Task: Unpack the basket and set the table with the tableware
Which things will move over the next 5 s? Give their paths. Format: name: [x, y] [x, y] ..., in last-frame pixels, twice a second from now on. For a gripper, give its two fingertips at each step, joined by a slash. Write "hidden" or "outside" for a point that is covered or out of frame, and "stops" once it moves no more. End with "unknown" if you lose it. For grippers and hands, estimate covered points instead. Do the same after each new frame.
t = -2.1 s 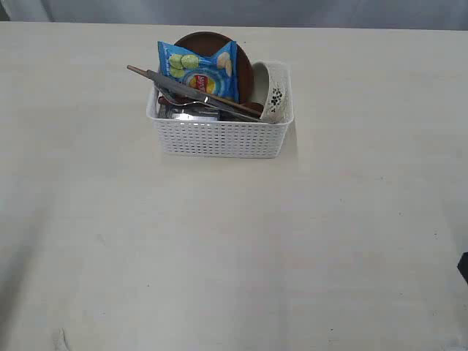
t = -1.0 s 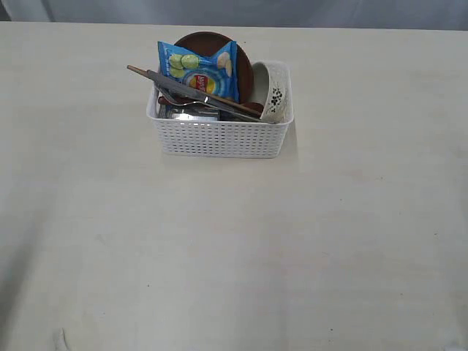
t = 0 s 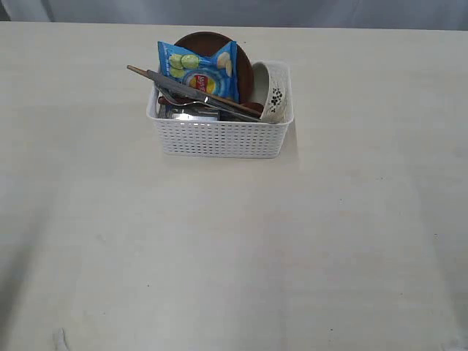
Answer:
silver fork: [207, 106] [207, 106] [207, 106] [207, 106] [207, 106] [207, 106] [207, 106] [207, 106] [207, 106] [211, 102] [208, 87]
robot's right gripper: outside [365, 117]/[365, 117] [345, 116]/[347, 115] [302, 98]/[353, 98] [247, 96]/[291, 78] [191, 102]/[221, 75] [198, 117]/[223, 87] [199, 108]/[215, 89] [200, 120]/[218, 99] [209, 107]/[211, 105] [212, 80]/[214, 78]

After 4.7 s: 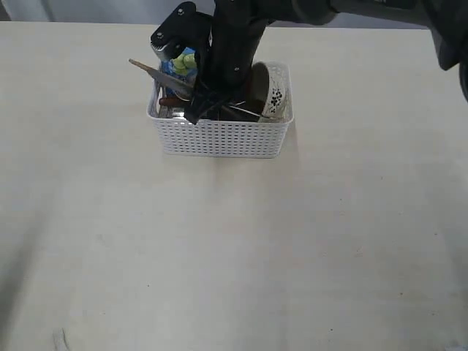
silver fork: [212, 100] [205, 79] [181, 109] [158, 144] [143, 190] [146, 222] [142, 233] [138, 229] [135, 225] stops
silver table knife: [202, 97] [203, 87] [203, 94] [203, 100] stops
wooden chopstick: [196, 92] [198, 79] [194, 86] [190, 91] stops
wooden chopstick: [196, 94] [201, 80] [196, 87] [192, 92] stops
robot's right gripper: [214, 104]/[216, 102] [205, 80]/[206, 78] [196, 108]/[197, 106] [146, 145]/[149, 143] [140, 189]/[143, 188] [139, 216]/[142, 215] [147, 219]/[150, 219] [139, 213]/[141, 212] [114, 212]/[148, 209] [86, 139]/[128, 135] [182, 75]/[212, 58]

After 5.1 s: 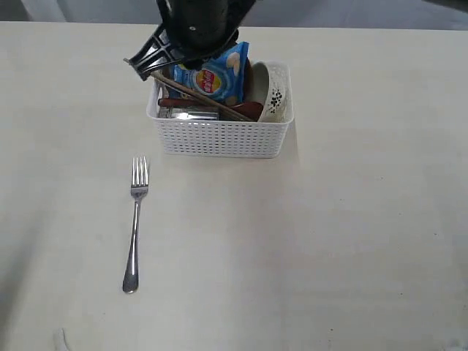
silver table knife: [203, 100] [203, 100] [203, 100] [203, 100] [203, 100] [206, 92] [205, 87] [203, 86] [203, 83] [206, 91] [214, 109]
wooden chopstick: [190, 91] [190, 91] [190, 91] [190, 91] [190, 91] [195, 82] [196, 77] [194, 76] [194, 67] [196, 76] [203, 99]
wooden chopstick: [192, 92] [192, 92] [192, 92] [192, 92] [192, 92] [195, 83] [196, 79] [194, 78] [194, 70] [196, 79] [203, 100]
white plastic basket: [220, 113] [220, 113] [220, 113] [220, 113] [220, 113] [221, 113] [222, 113] [222, 113] [222, 113] [224, 116] [228, 122]
blue chip bag: [208, 72] [208, 72] [208, 72] [208, 72] [208, 73] [212, 74] [214, 75] [214, 75] [214, 75] [216, 78] [221, 85]
brown round plate: [208, 71] [208, 71] [208, 71] [208, 71] [208, 71] [209, 72] [209, 72] [209, 72] [209, 72] [211, 75] [215, 80]
white patterned bowl: [268, 92] [268, 92] [268, 92] [268, 92] [268, 92] [268, 93] [267, 95] [267, 95] [267, 94] [270, 97] [275, 104]
dark wooden spoon: [215, 107] [215, 107] [215, 107] [215, 107] [215, 107] [215, 109] [215, 110] [215, 110] [215, 110] [217, 113] [221, 119]
shiny steel cup: [190, 117] [190, 117] [190, 117] [190, 117] [190, 117] [189, 117] [189, 117] [189, 117] [189, 117] [190, 121] [193, 128]
robot's right gripper: [193, 66]/[212, 53] [213, 82]/[225, 64] [197, 98]/[212, 76] [180, 101]/[194, 80] [180, 96]/[194, 75] [191, 95]/[194, 91] [189, 71]/[191, 68] [184, 77]/[187, 73] [183, 60]/[186, 56] [183, 76]/[186, 73] [189, 102]/[191, 99]

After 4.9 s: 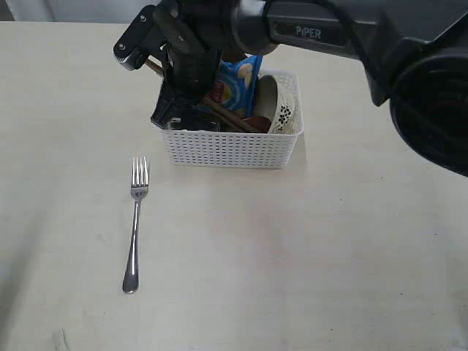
silver table knife: [214, 109] [215, 109] [217, 110] [216, 108] [219, 83] [212, 78] [219, 112] [226, 145] [238, 168] [258, 147] [260, 128]
wooden chopstick: [203, 99] [205, 100] [207, 102] [207, 100] [208, 73] [197, 64] [204, 99] [212, 133] [226, 159] [247, 144] [249, 124]
white plastic basket: [228, 122] [228, 122] [228, 123] [228, 123] [228, 123] [228, 123] [228, 123] [228, 123] [229, 121] [233, 110] [234, 99]
blue chip bag: [221, 85] [222, 85] [224, 86] [224, 86] [224, 86] [224, 86] [224, 86] [224, 86] [225, 83] [229, 71] [232, 59]
white patterned bowl: [275, 104] [276, 104] [276, 104] [276, 105] [276, 105] [276, 105] [276, 105] [276, 105] [277, 103] [279, 92] [280, 80]
dark wooden spoon: [221, 118] [221, 119] [221, 119] [221, 119] [221, 119] [221, 119] [221, 119] [221, 119] [222, 117] [225, 105] [228, 94]
shiny steel cup: [193, 128] [193, 128] [193, 128] [193, 128] [193, 128] [193, 128] [193, 128] [193, 128] [194, 126] [198, 118] hidden
robot's right gripper: [189, 101]/[191, 98] [188, 107]/[195, 98] [196, 112]/[206, 98] [203, 101]/[207, 95] [198, 71]/[202, 66] [183, 57]/[188, 51] [171, 62]/[177, 57] [136, 136]/[144, 133] [208, 172]/[212, 166] [244, 147]/[245, 141] [246, 125]/[247, 118]

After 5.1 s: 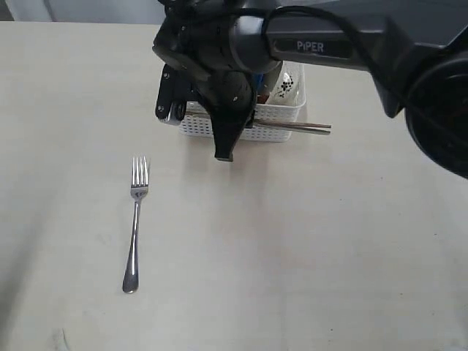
silver table knife: [261, 125] [253, 143] [190, 184] [231, 195] [254, 205] [251, 208] [244, 208] stops
wooden chopstick: [250, 120] [243, 137] [179, 172] [224, 182] [251, 196] [253, 199] [252, 198] [252, 198] [252, 198] [252, 198] [257, 197]
robot's right gripper: [247, 124]/[248, 117] [240, 141]/[242, 135] [159, 180]/[164, 174] [208, 170]/[214, 166] [240, 197]/[246, 193] [232, 208]/[257, 192] [205, 196]/[235, 181] [219, 220]/[247, 204] [226, 232]/[254, 215] [210, 214]/[237, 199] [206, 198]/[231, 183]

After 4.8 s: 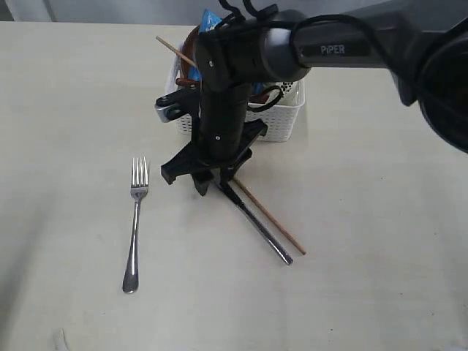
silver table knife: [244, 208] [246, 209] [246, 209] [247, 208] [246, 211] [230, 212] [186, 212] [143, 226] [100, 240] [109, 230] [121, 219]
wooden chopstick: [252, 198] [263, 195] [268, 194] stops
robot's right gripper: [202, 200]/[228, 185] [219, 202]/[241, 185] [230, 210]/[248, 196] [233, 211]/[242, 204] [236, 210]/[245, 202] [215, 195]/[226, 187] [161, 174]/[173, 169] [128, 212]/[141, 206] [81, 210]/[96, 207] [83, 189]/[98, 189] [102, 186]/[103, 186]

